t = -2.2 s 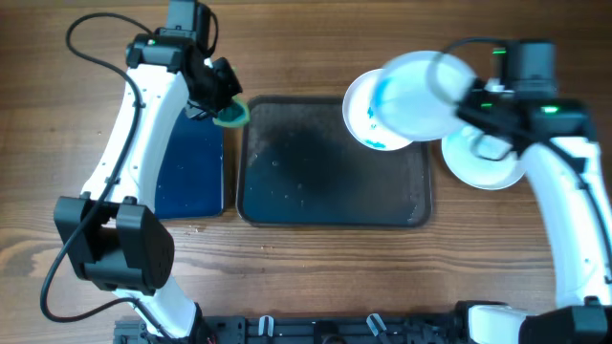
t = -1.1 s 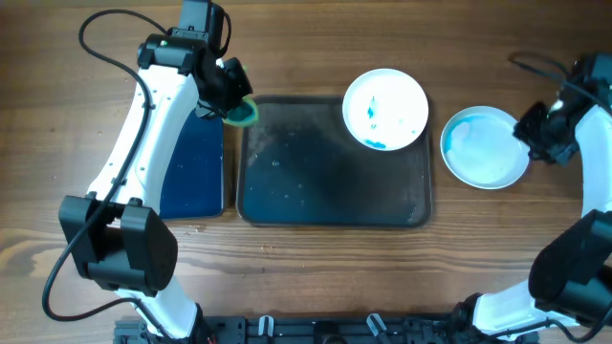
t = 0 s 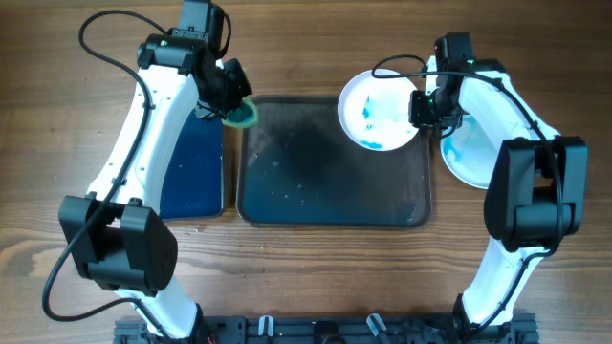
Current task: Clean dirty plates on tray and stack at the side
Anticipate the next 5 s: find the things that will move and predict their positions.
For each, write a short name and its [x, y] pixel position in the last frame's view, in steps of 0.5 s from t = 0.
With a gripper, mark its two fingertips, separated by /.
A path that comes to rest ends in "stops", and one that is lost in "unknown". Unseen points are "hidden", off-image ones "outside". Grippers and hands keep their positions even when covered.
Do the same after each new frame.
white plate: [381, 110] [333, 148] [317, 149] [301, 151] [295, 151] [295, 151] [295, 151] [292, 149] [292, 146] [291, 150] [289, 154]
green sponge: [238, 100] [238, 101] [238, 104] [238, 106] [252, 124] [276, 153] [290, 159] [288, 154] [289, 151] [289, 155] [286, 156]
robot's left gripper: [237, 101]/[237, 101] [237, 102]/[237, 102] [237, 103]/[237, 103] [237, 103]/[237, 103] [241, 122]/[241, 122] [284, 156]/[284, 156] [303, 162]/[303, 162] [286, 150]/[286, 150] [303, 166]/[303, 166] [281, 146]/[282, 146] [300, 170]/[300, 170]
robot's right gripper: [417, 122]/[422, 123] [375, 146]/[375, 146] [329, 151]/[346, 149] [336, 147]/[337, 147] [336, 152]/[336, 152] [336, 152]/[336, 152] [335, 152]/[336, 152] [334, 150]/[334, 151] [333, 153]/[333, 153] [333, 151]/[334, 151] [330, 155]/[330, 155]

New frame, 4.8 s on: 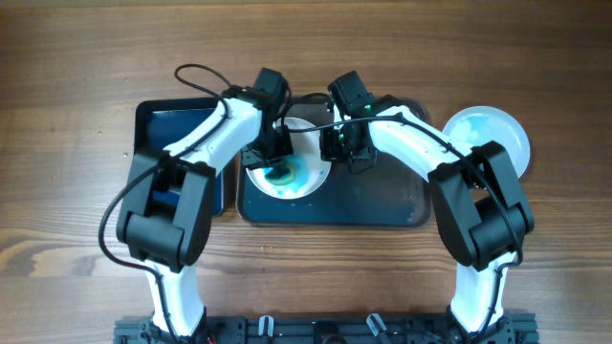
white plate: [288, 159] [290, 147] [291, 158] [292, 157] [294, 152] [325, 148] [354, 123] [368, 109] [373, 111] [417, 118] [493, 135]
green sponge: [277, 161] [299, 149] [279, 162] [266, 156] [255, 145] [245, 137] [258, 134] [260, 131] [264, 132] [270, 134] [274, 135]
robot's left gripper: [279, 166]/[279, 166] [301, 150]/[301, 150] [269, 167]/[269, 167] [301, 161]/[301, 161] [250, 146]/[250, 146] [243, 139]/[243, 139] [257, 136]/[257, 136] [259, 131]/[259, 131] [259, 132]/[259, 132] [272, 136]/[272, 136] [273, 136]/[273, 136]
robot's right gripper: [330, 155]/[330, 155] [331, 152]/[331, 152] [329, 155]/[329, 155] [335, 152]/[335, 152] [334, 152]/[334, 152] [374, 141]/[375, 141] [397, 115]/[398, 115] [397, 101]/[397, 101] [390, 119]/[390, 119] [501, 117]/[501, 118] [537, 156]/[537, 156]

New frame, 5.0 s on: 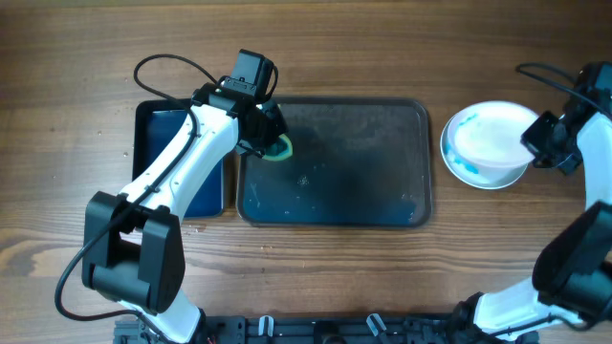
white plate: [493, 135] [485, 146] stops
green sponge: [274, 135] [273, 139] [207, 149] [193, 154] [180, 159] stops
robot's left gripper: [273, 136]/[273, 136] [271, 140]/[271, 140] [205, 150]/[205, 150] [169, 158]/[183, 155] [173, 137]/[220, 134] [199, 118]/[248, 121] stops
robot's right gripper: [537, 156]/[537, 156] [518, 145]/[537, 158] [435, 91]/[463, 99] [406, 98]/[435, 102] [407, 100]/[445, 102] [454, 105]/[518, 103] [472, 126]/[544, 117] [434, 144]/[490, 134] [421, 181]/[467, 173] stops

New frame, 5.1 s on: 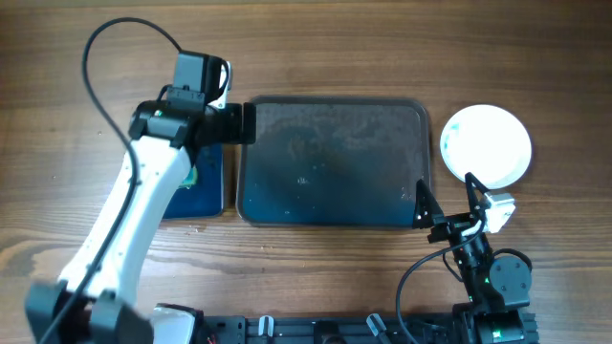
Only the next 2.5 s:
robot's left gripper: [198, 118]/[248, 121] [111, 136]/[172, 127] [153, 178]/[205, 177] [159, 183]/[210, 183] stops

